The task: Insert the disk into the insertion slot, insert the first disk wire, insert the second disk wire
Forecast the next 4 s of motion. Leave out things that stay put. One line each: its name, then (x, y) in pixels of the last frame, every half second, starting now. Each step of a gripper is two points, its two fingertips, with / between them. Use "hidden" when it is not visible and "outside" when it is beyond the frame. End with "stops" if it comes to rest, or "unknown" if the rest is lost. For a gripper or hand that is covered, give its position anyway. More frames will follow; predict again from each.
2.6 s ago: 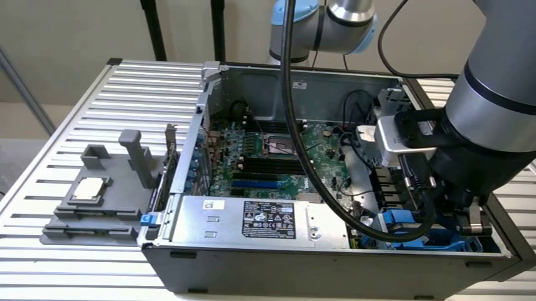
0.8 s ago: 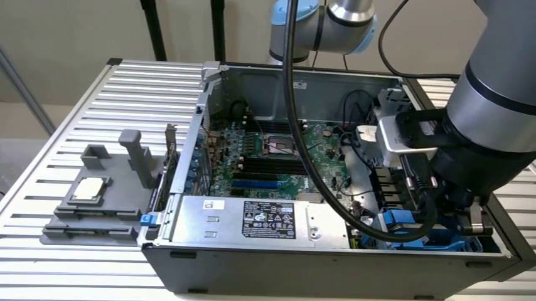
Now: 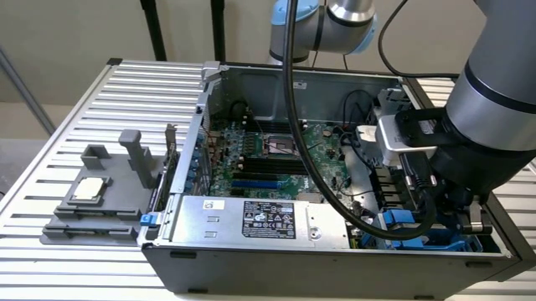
gripper: (428, 208)/(430, 213) (428, 209)/(430, 213) (429, 209)/(430, 214) (428, 210)/(429, 214) (427, 210)/(428, 215) (426, 211)/(428, 216) (428, 205)/(431, 216) (429, 202)/(433, 213) (418, 202)/(421, 213)

